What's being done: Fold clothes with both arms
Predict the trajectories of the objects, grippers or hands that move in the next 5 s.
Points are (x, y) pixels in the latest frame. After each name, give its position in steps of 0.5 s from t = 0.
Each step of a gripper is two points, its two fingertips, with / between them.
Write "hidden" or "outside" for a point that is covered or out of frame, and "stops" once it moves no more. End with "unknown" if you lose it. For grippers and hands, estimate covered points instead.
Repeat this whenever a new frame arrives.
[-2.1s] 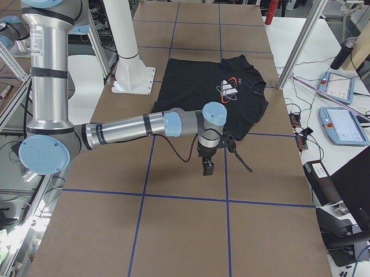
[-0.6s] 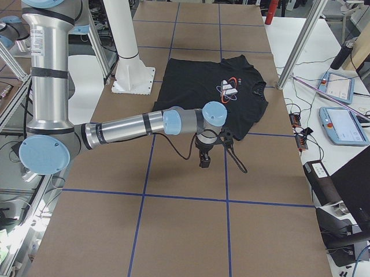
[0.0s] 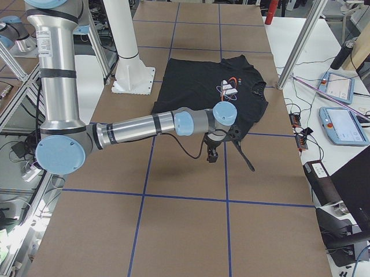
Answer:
robot's left gripper: outside outside outside outside outside outside outside outside outside outside (229, 10)/(224, 14)
robot's right gripper: (205, 142)/(208, 160) (233, 141)/(236, 156) (241, 133)/(243, 147) (241, 131)/(242, 144) (240, 132)/(240, 144) (239, 138)/(239, 142) (243, 133)/(243, 133) (238, 110)/(238, 110) (235, 93)/(235, 93) (235, 93)/(235, 93) (233, 82)/(231, 92)

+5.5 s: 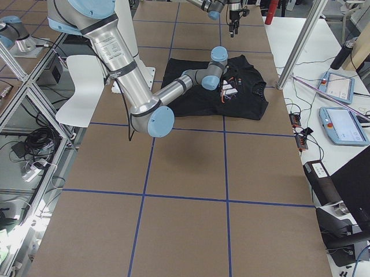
robot's left gripper: (235, 34)/(231, 37) (240, 44)/(236, 48) (241, 51)/(237, 54) (242, 54)/(239, 56) (242, 56)/(240, 58) (240, 54)/(240, 54) (237, 57)/(237, 57) (236, 68)/(236, 68) (236, 69)/(236, 70) (229, 60)/(229, 61) (225, 56)/(225, 57)
robot's right gripper: (222, 78)/(220, 91) (218, 82)/(216, 95) (217, 85)/(215, 98) (217, 86)/(215, 99) (217, 86)/(215, 99) (217, 86)/(215, 99) (217, 85)/(215, 98) (216, 84)/(214, 97) (217, 84)/(214, 97) (210, 82)/(204, 94) (179, 88)/(171, 98)

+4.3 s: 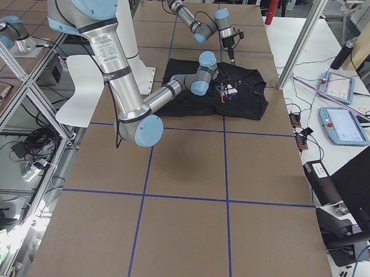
robot's left gripper: (234, 64)/(234, 66) (226, 57)/(226, 58) (225, 56)/(225, 57) (225, 56)/(225, 57) (225, 56)/(225, 57) (225, 56)/(225, 57) (225, 56)/(225, 57) (225, 55)/(225, 56) (209, 52)/(211, 53) (182, 54)/(185, 57) (174, 53)/(177, 57)
robot's right gripper: (216, 83)/(213, 96) (191, 85)/(184, 95) (171, 94)/(162, 103) (159, 103)/(151, 111) (157, 106)/(148, 113) (156, 108)/(149, 115) (154, 111)/(153, 111) (153, 109)/(153, 109) (150, 109)/(150, 109) stops

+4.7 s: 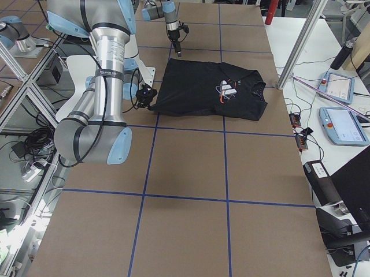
black printed T-shirt: (209, 90) (209, 90) (209, 90) (209, 90) (207, 89) (206, 88) (205, 87) (207, 87) (211, 86) (220, 87) (226, 87)
robot's left gripper: (177, 53)/(180, 57) (173, 54)/(176, 58) (169, 58)/(172, 62) (169, 61)/(172, 63) (170, 62)/(171, 62) (167, 57)/(167, 57) (164, 51)/(164, 52) (170, 46)/(170, 46) (184, 44)/(184, 44) (205, 45)/(205, 45) (218, 45)/(218, 45)
robot's right gripper: (149, 109)/(149, 109) (149, 109)/(149, 109) (149, 109)/(149, 109) (149, 109)/(149, 109) (149, 109)/(149, 109) (149, 110)/(149, 110) (149, 109)/(149, 109) (155, 101)/(155, 101) (174, 97)/(174, 97) (197, 99)/(197, 99) (220, 102)/(220, 102)

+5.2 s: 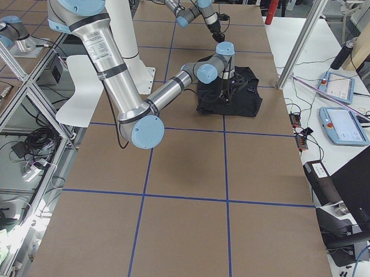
black printed T-shirt: (228, 87) (230, 87) (232, 87) (233, 87) (234, 87) (234, 87) (234, 87) (234, 87) (234, 87) (230, 88) (222, 91)
robot's left gripper: (223, 48)/(223, 48) (234, 54)/(234, 55) (237, 58)/(237, 59) (238, 58)/(238, 58) (243, 54)/(244, 54) (244, 51)/(247, 51) stops
robot's right gripper: (228, 103)/(228, 103) (245, 107)/(245, 107) (250, 110)/(250, 110) (251, 111)/(251, 111) (255, 107)/(253, 109) (235, 102)/(229, 108) (214, 99)/(207, 107) (208, 101)/(202, 109) (207, 104)/(201, 110) (205, 107)/(204, 108) (202, 107)/(202, 107)

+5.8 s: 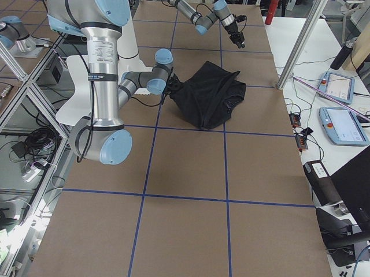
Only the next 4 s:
black printed T-shirt: (209, 95) (197, 96) (186, 98) (186, 98) (186, 98) (186, 98) (186, 98) (188, 96) (190, 94)
robot's left gripper: (240, 48)/(244, 48) (233, 45)/(237, 45) (217, 47)/(220, 46) (201, 58)/(205, 59) (197, 63)/(200, 64) (196, 64)/(199, 66) (197, 66)/(200, 68) (201, 65)/(201, 66) (209, 61)/(209, 61)
robot's right gripper: (170, 94)/(170, 94) (144, 84)/(144, 85) (153, 77)/(143, 82) (178, 73)/(165, 81) (187, 75)/(175, 83) stops

